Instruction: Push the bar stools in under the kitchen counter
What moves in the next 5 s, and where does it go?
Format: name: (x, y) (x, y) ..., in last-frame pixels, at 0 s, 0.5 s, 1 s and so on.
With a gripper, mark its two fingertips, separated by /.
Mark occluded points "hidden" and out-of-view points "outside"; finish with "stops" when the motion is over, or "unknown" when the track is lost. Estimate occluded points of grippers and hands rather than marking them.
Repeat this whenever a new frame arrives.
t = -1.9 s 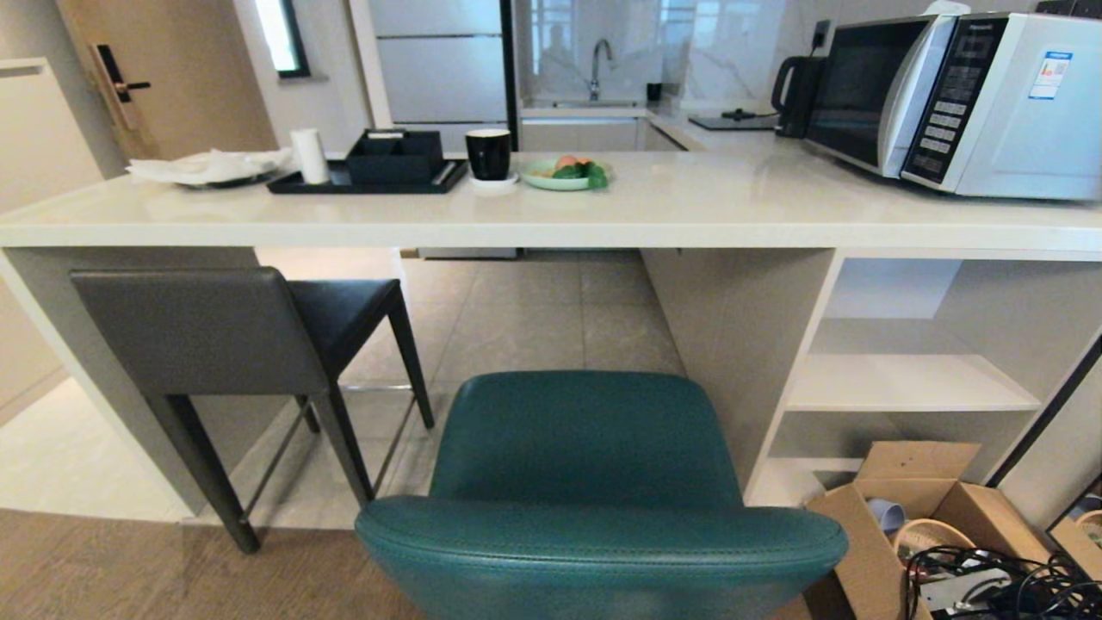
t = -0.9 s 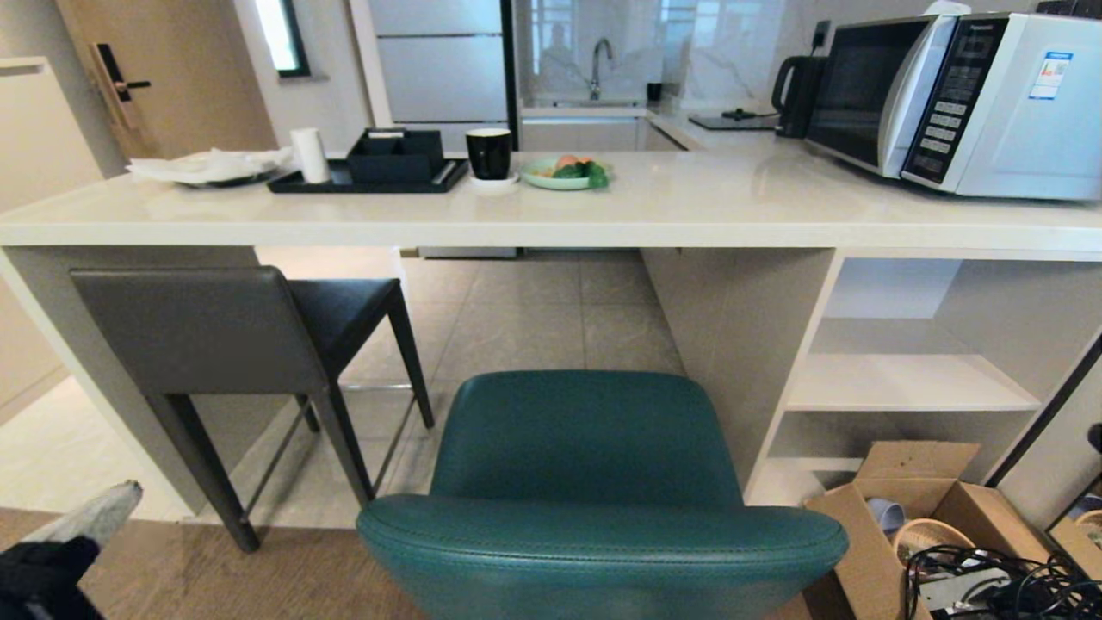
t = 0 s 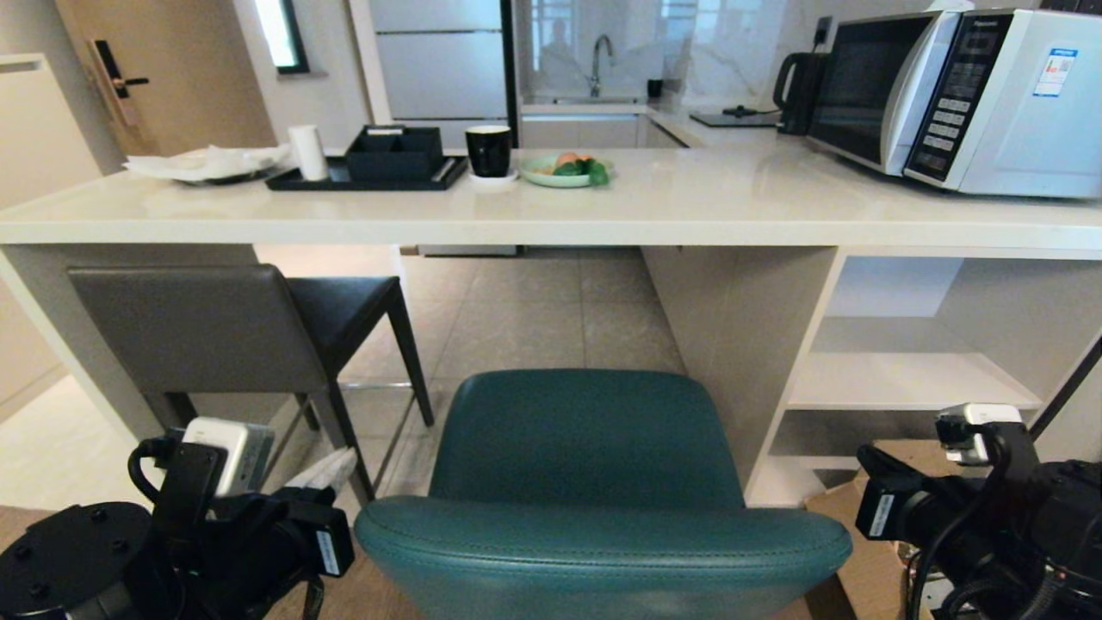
teal bar stool: (594, 513) (590, 512) (567, 498) (570, 481) (569, 468) (564, 456) stops
robot's left gripper: (350, 450)/(353, 451) (365, 479)/(368, 479) (378, 477)/(381, 477) (397, 456)/(400, 456) (412, 437)/(415, 437) (407, 434)/(410, 434) (409, 412)/(412, 412) (411, 418)/(414, 418) stops
robot's right gripper: (860, 442)/(861, 442) (805, 469)/(807, 469) (755, 448)/(757, 448) (745, 439)/(746, 439) (748, 438)/(750, 437) (736, 399)/(738, 399) stops

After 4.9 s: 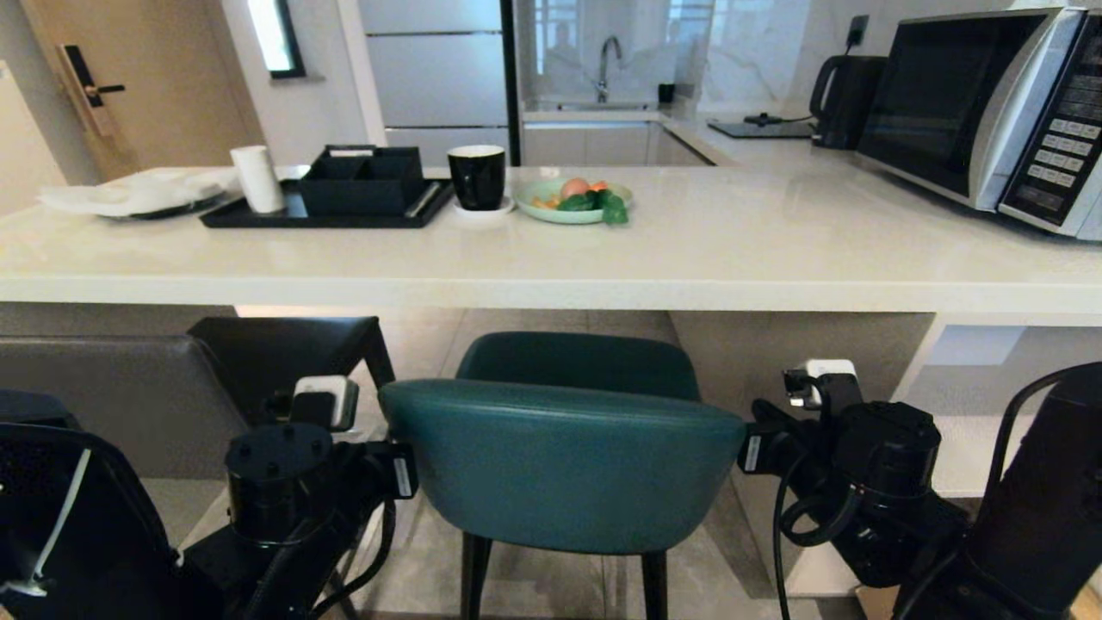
robot's left gripper: (411, 425)/(414, 425) (411, 425)/(414, 425) (400, 439)/(402, 439) (332, 419)/(335, 419) (208, 385)/(213, 385) outside outside outside outside outside outside
robot's right gripper: (742, 395)/(743, 395) (742, 394)/(744, 394) (761, 411)/(762, 411) (870, 377)/(872, 377) (1078, 347)/(1080, 347) outside outside outside outside outside outside

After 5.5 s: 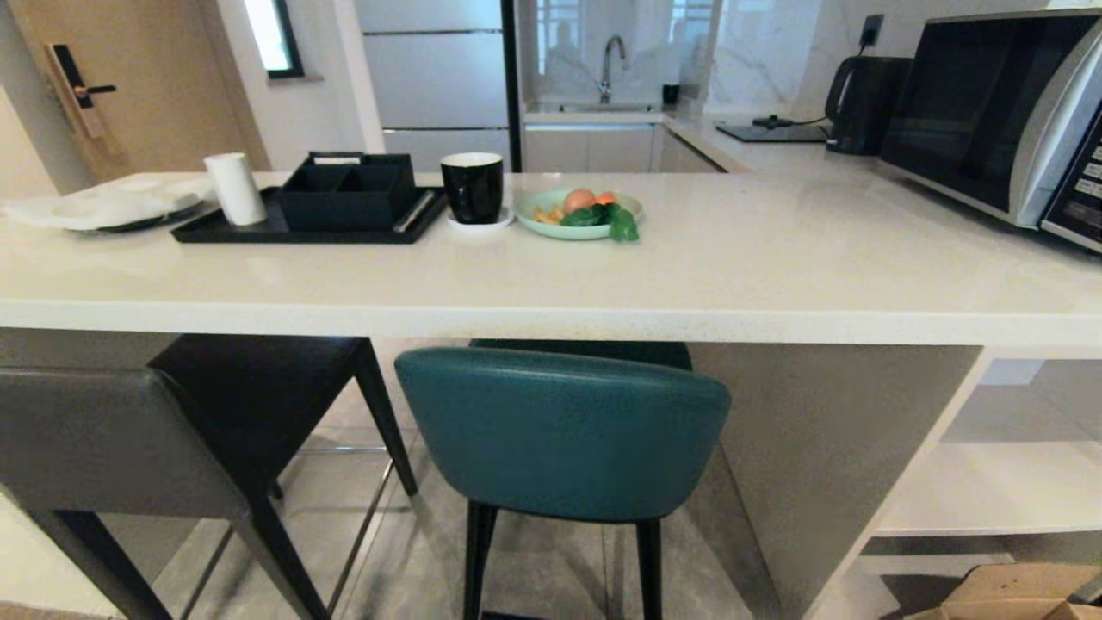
teal bar stool: (563, 441) (560, 422) (558, 403) (606, 405) (670, 404) (722, 402) (766, 401) (767, 401) (768, 401) (770, 397) (777, 384)

